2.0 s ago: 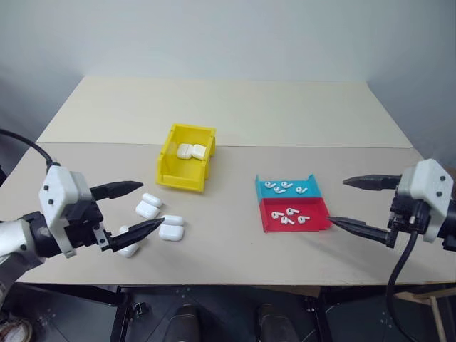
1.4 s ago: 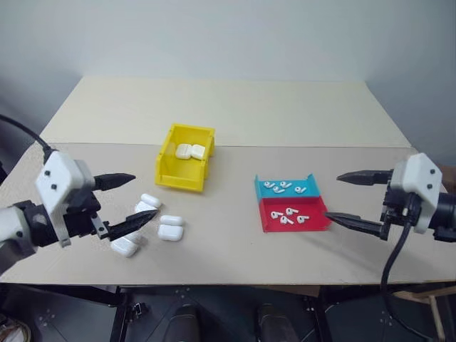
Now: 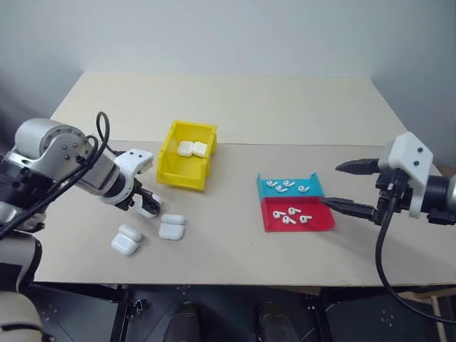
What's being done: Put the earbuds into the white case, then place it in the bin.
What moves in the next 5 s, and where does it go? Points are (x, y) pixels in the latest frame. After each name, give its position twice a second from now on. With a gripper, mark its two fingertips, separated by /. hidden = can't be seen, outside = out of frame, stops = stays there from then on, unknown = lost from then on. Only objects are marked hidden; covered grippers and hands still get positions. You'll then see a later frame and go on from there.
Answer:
white earbud case: (148, 206) (150, 204) (150, 204) (149, 205) (130, 184) (179, 147) (212, 194) (222, 192) stops
left gripper: (154, 197)/(158, 212) (145, 206)/(168, 212) (145, 206)/(168, 212) (143, 205)/(160, 214) (131, 182)/(148, 192) (176, 140)/(197, 164) (227, 180)/(222, 219) (234, 178)/(234, 216) stops
right gripper: (335, 168)/(319, 199) (341, 167)/(324, 198) (341, 172)/(326, 203) (341, 172)/(325, 203) (342, 169)/(324, 198) (324, 174)/(313, 204) (309, 202)/(306, 219) (302, 213)/(302, 224) (301, 211)/(301, 220) (299, 209)/(299, 215) (297, 205)/(297, 209)

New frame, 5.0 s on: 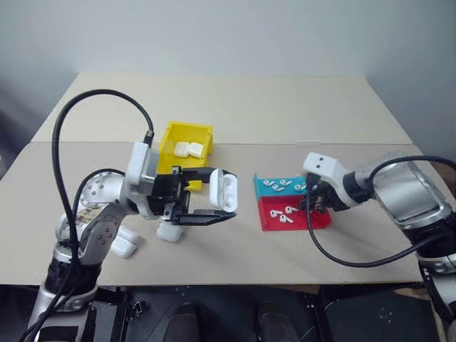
white earbud case: (224, 191) (236, 172) (247, 154) (247, 152) (243, 148) (236, 147) (225, 153) (218, 159) (215, 160) stops
white earbud: hidden hidden (254, 126) (248, 139) (247, 142) (241, 141) (230, 147) (223, 152) (220, 153) stops
white earbud: (299, 188) (299, 188) (299, 188) (299, 188) (299, 188) (299, 188) (299, 188) (296, 187) (294, 187) (292, 186) (292, 181)
left gripper: (237, 176)/(237, 214) (244, 161)/(248, 194) (252, 145)/(259, 173) (252, 145)/(259, 172) (249, 142)/(255, 169) (241, 139)/(248, 167) (231, 143)/(239, 174) (225, 148)/(233, 180) (221, 148)/(231, 181) stops
right gripper: (297, 205)/(297, 209) (276, 153)/(272, 159) (254, 115)/(247, 125) (249, 128)/(242, 138) (252, 129)/(243, 143) (286, 108)/(271, 131) (293, 144)/(291, 160) (294, 172)/(297, 185) (292, 181)/(295, 190) (291, 183)/(293, 190) (290, 177)/(292, 185)

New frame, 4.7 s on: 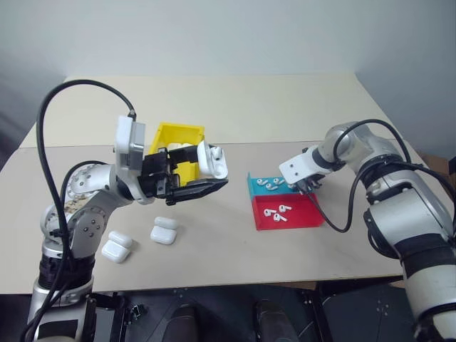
white earbud case: (213, 160) (216, 159) (227, 151) (243, 138) (246, 138) (245, 140) (250, 142) (258, 146) (261, 148) (255, 147) (259, 148)
white earbud: (217, 153) (220, 152) (231, 144) (248, 133) (249, 133) (249, 135) (254, 137) (263, 141) (266, 145) (258, 142) (264, 143)
white earbud: (292, 186) (291, 177) (281, 158) (265, 131) (255, 136) (252, 145) (256, 149) (264, 152) (267, 154) (261, 153) (265, 153)
left gripper: (219, 148)/(229, 181) (221, 146)/(231, 180) (232, 141)/(242, 171) (248, 132)/(257, 158) (250, 132)/(259, 158) (249, 134)/(257, 161) (254, 136)/(261, 162) (262, 139)/(270, 165) (265, 141)/(273, 165) (259, 140)/(267, 165) (263, 141)/(271, 166)
right gripper: (291, 183)/(293, 190) (290, 173)/(291, 182) (281, 154)/(280, 163) (267, 127)/(261, 137) (258, 132)/(249, 142) (256, 139)/(247, 154) (262, 133)/(255, 147) (262, 128)/(261, 131) (244, 140)/(244, 144) (260, 143)/(260, 146) (239, 126)/(239, 130)

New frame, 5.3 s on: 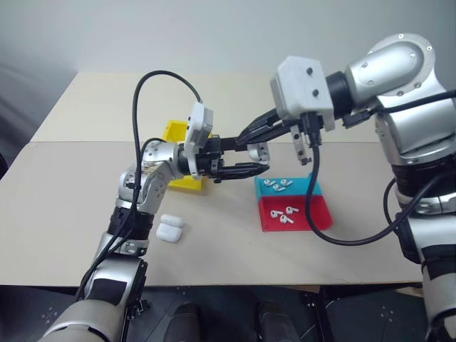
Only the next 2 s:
white earbud case: (258, 150) (252, 147) (232, 130) (185, 123) (182, 151)
left gripper: (262, 143)/(270, 167) (253, 137)/(260, 162) (231, 121)/(242, 145) (179, 117)/(200, 128) (175, 145)/(195, 150)
right gripper: (236, 140)/(236, 144) (261, 138)/(262, 142) (289, 127)/(289, 130) (291, 163)/(291, 166) (289, 160)/(288, 163)

